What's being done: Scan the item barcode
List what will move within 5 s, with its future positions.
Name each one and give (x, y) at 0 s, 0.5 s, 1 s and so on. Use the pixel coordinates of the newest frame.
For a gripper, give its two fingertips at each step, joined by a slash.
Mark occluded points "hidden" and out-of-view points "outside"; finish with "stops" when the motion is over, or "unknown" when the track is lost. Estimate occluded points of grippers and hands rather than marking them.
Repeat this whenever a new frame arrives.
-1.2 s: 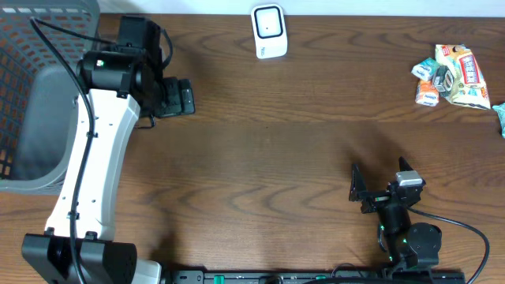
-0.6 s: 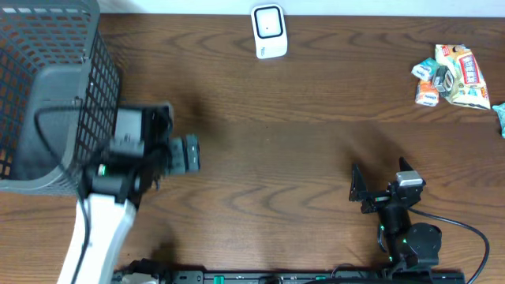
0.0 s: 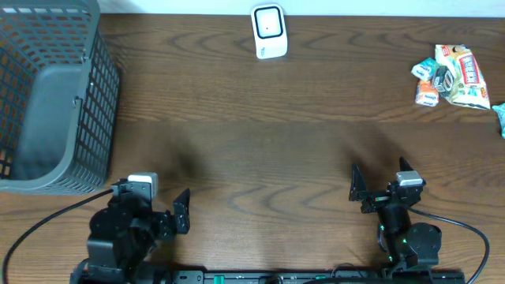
robot's left gripper: (145, 187)/(187, 192) (150, 162)/(191, 170) (146, 152)/(187, 160) (151, 158)/(192, 166) (143, 160)/(183, 163) stops

